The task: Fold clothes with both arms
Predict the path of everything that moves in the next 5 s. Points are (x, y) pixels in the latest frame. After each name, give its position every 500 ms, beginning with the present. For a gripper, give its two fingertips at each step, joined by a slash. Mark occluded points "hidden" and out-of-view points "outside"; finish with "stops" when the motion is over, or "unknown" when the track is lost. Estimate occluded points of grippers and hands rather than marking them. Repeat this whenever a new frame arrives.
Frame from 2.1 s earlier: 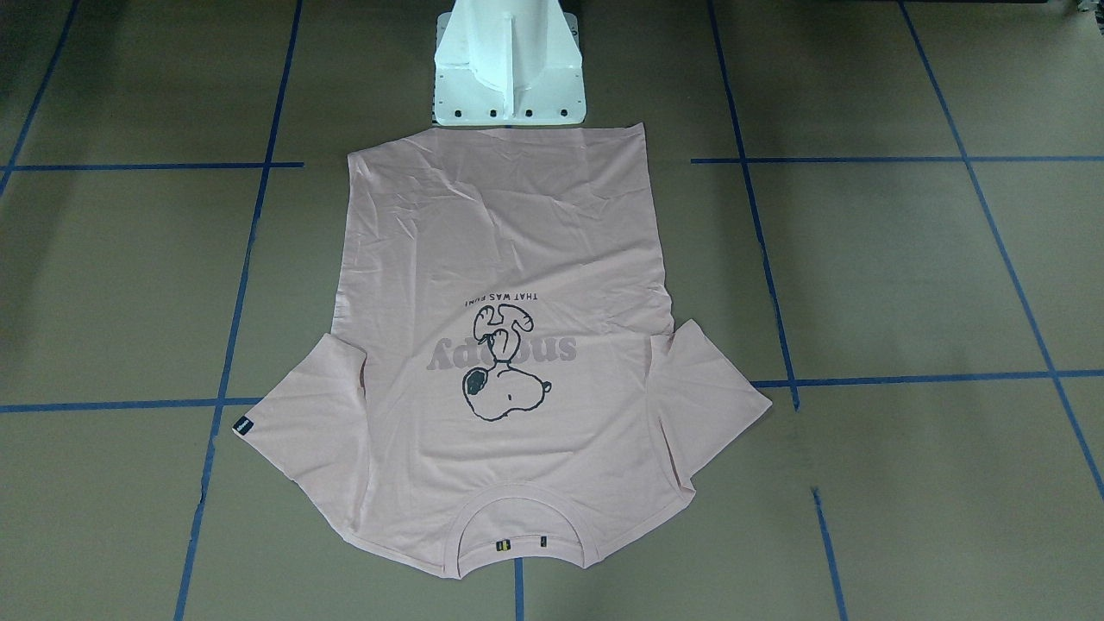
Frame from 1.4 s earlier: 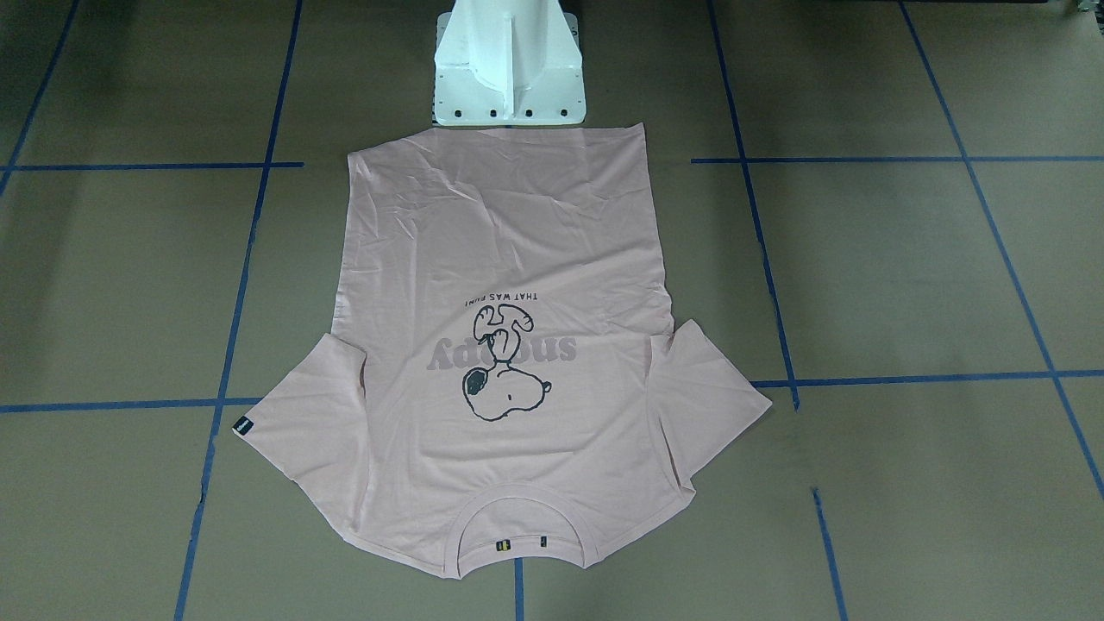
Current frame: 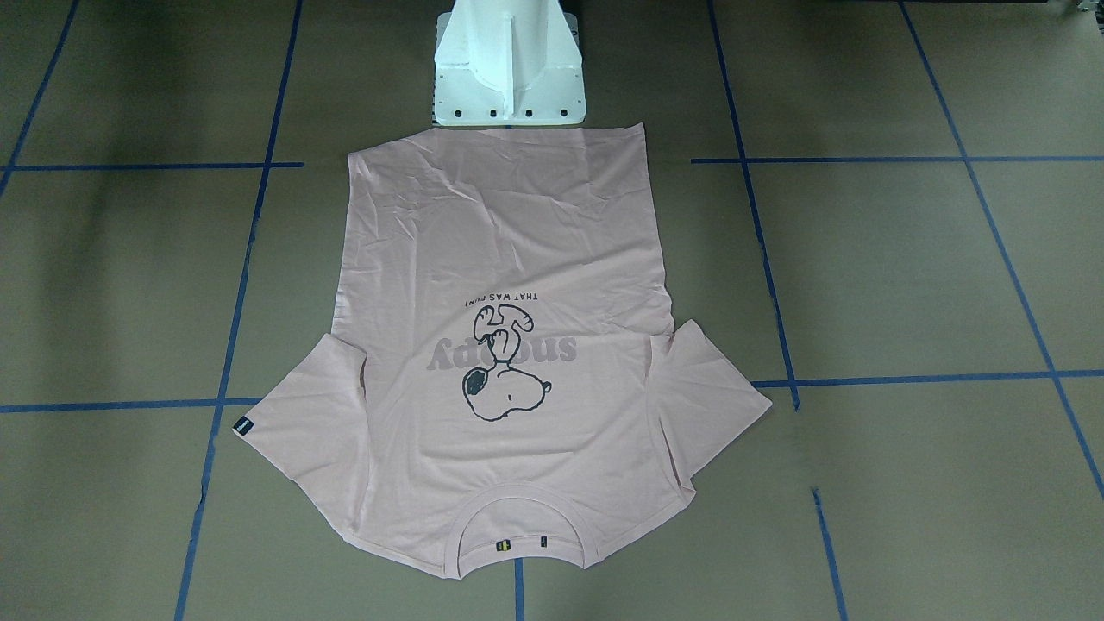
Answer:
robot's left gripper: outside outside/(1094, 269) outside/(1090, 274) outside/(1090, 275) outside/(1090, 274) outside/(1090, 274) outside/(1090, 274) outside/(1090, 275) outside/(1090, 276) outside/(1076, 282) (1035, 348)/(961, 326)
robot's right gripper: outside (33, 353)/outside (195, 403)/(120, 414) (276, 425)/(222, 428) (278, 429)/(233, 431) (268, 431)/(229, 432) (252, 439)/(247, 439) (288, 442)/(286, 441) (388, 417)/(386, 417) (428, 421)/(390, 418) (372, 436)/(294, 447)

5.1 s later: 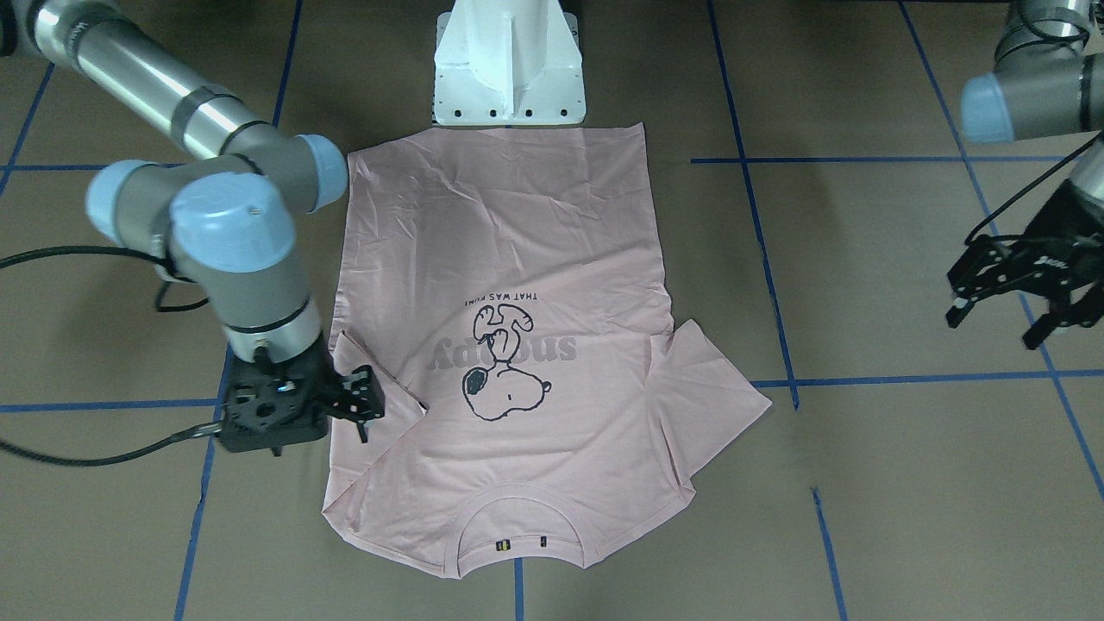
robot's left gripper: (1012, 352)/(940, 332) (865, 380)/(814, 373) (787, 404)/(750, 402) (775, 410)/(743, 409) (772, 410)/(746, 410) (748, 405)/(747, 405) (687, 382)/(686, 382) (621, 380)/(619, 381) (633, 365)/(584, 372) (645, 264)/(579, 260) (629, 171)/(571, 163)
robot's right gripper: (352, 437)/(273, 451) (157, 417)/(68, 450) (120, 408)/(30, 442) (118, 408)/(28, 441) (116, 407)/(26, 441) (115, 407)/(26, 440) (115, 407)/(26, 440) (117, 405)/(27, 438) (140, 383)/(52, 414) (264, 290)/(190, 309) (373, 184)/(313, 195)

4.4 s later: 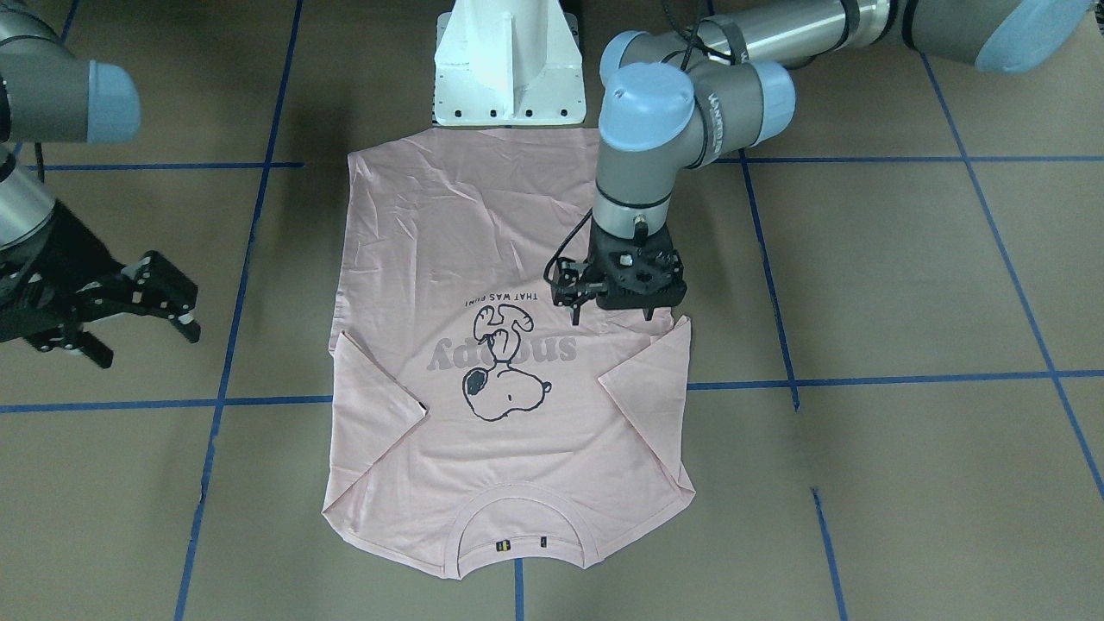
robot's left gripper: (644, 294)/(578, 294) (633, 188)/(572, 180) (635, 145)/(587, 141) (650, 136)/(615, 137) (652, 137)/(621, 139) (644, 136)/(625, 137) (634, 134)/(630, 134) (631, 133)/(630, 133) (632, 138)/(631, 138) (635, 144)/(633, 144) (636, 146)/(635, 147)
robot's right gripper: (226, 316)/(148, 338) (361, 210)/(298, 222) (376, 138)/(319, 147) (374, 130)/(318, 139) (374, 130)/(318, 139) (374, 130)/(318, 139) (373, 131)/(317, 140) (371, 140)/(318, 145) (373, 150)/(331, 150) (372, 157)/(336, 156) (369, 160)/(340, 158)

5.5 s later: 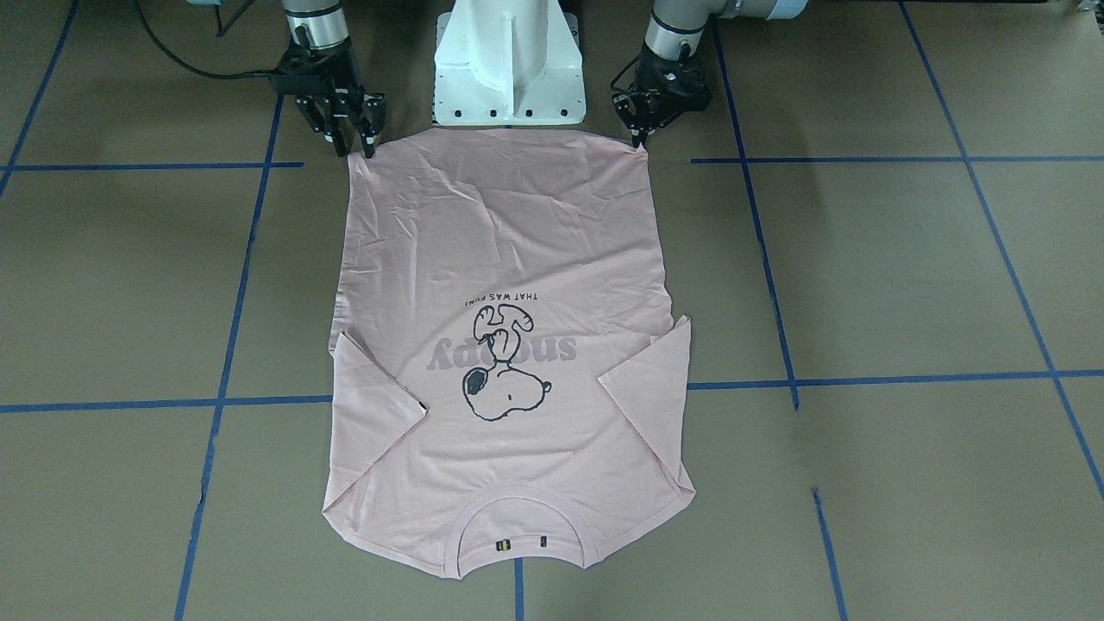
pink Snoopy T-shirt: (507, 350) (507, 350) (507, 349) (508, 346) (512, 336) (516, 326) (518, 334) (519, 358) (520, 368) stops
robot's left gripper: (637, 147)/(636, 147) (637, 148)/(636, 148) (638, 147)/(636, 147) (658, 105)/(657, 105) (678, 22)/(677, 21) (679, 88)/(678, 88) (717, 220)/(715, 220) (712, 338)/(710, 338) (710, 409)/(709, 409) (713, 438)/(712, 438) (722, 411)/(690, 408)
robot's right gripper: (370, 156)/(343, 154) (363, 156)/(352, 155) (361, 152)/(361, 152) (361, 119)/(360, 119) (354, 59)/(353, 59) (354, 93)/(353, 93) (377, 195)/(376, 195) (343, 302)/(343, 302) (342, 388)/(342, 388) (335, 414)/(334, 414) (360, 407)/(316, 403)

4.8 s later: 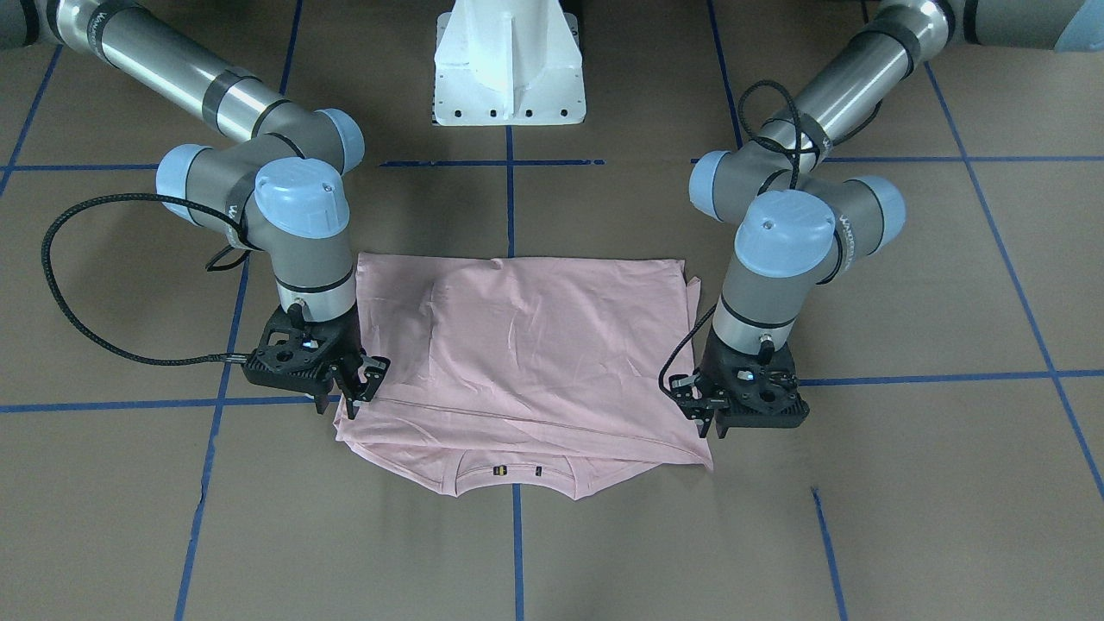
pink Snoopy T-shirt: (523, 369) (523, 369) (523, 369) (523, 369) (523, 369) (523, 369) (575, 396) (619, 423) (636, 440) (652, 457) (657, 462)
robot's left gripper: (713, 436)/(704, 435) (730, 342)/(672, 330) (703, 273)/(652, 266) (696, 268)/(650, 263) (679, 268)/(652, 265) (666, 269)/(665, 269) (733, 329)/(732, 329) (813, 473)/(811, 473) (841, 567)/(837, 566) (897, 545)/(829, 532) (898, 523)/(820, 506)
robot's right gripper: (349, 414)/(328, 410) (360, 389)/(289, 391) (358, 383)/(286, 387) (358, 381)/(286, 385) (355, 382)/(282, 385) (354, 382)/(282, 385) (355, 381)/(283, 385) (357, 381)/(285, 385) (370, 376)/(298, 380) (464, 351)/(400, 350) (534, 351)/(487, 345)

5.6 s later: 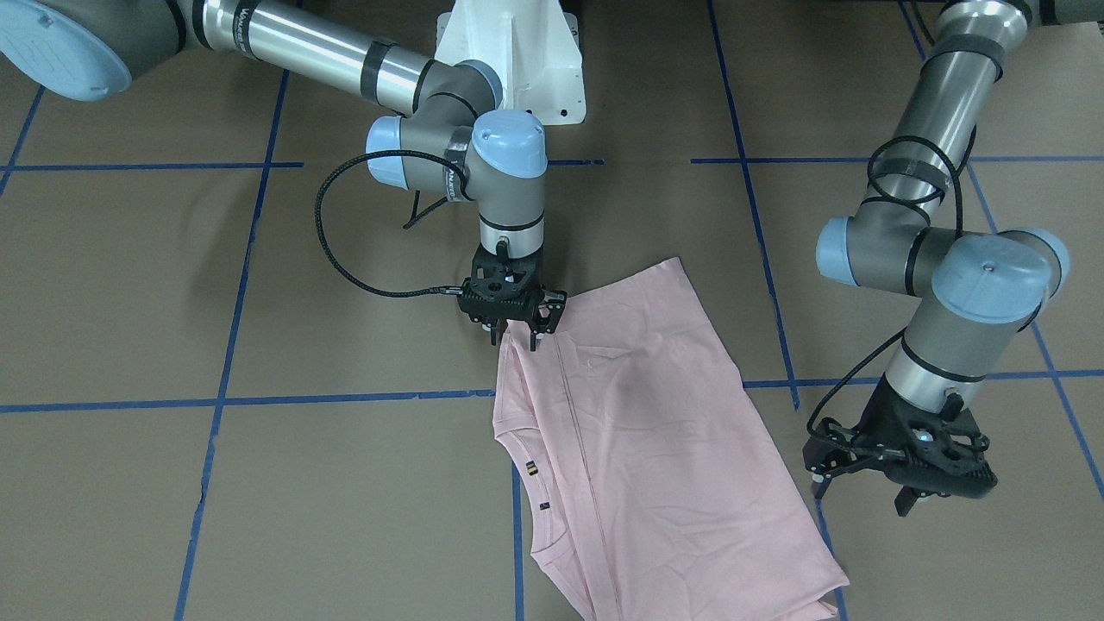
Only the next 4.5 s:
pink Snoopy T-shirt: (657, 462) (657, 462) (654, 459) (616, 421) (577, 382) (552, 357) stops
robot's left gripper: (894, 515)/(816, 498) (895, 514)/(818, 497) (896, 513)/(818, 496) (889, 511)/(811, 493) (828, 471)/(754, 456) (695, 302)/(634, 290) (630, 190)/(587, 187) (617, 190)/(592, 191) (624, 192)/(597, 194) (631, 193)/(603, 195)
robot's right gripper: (533, 346)/(497, 341) (528, 344)/(501, 340) (513, 344)/(513, 344) (485, 319)/(484, 318) (449, 234)/(449, 234) (456, 208)/(456, 208) stops

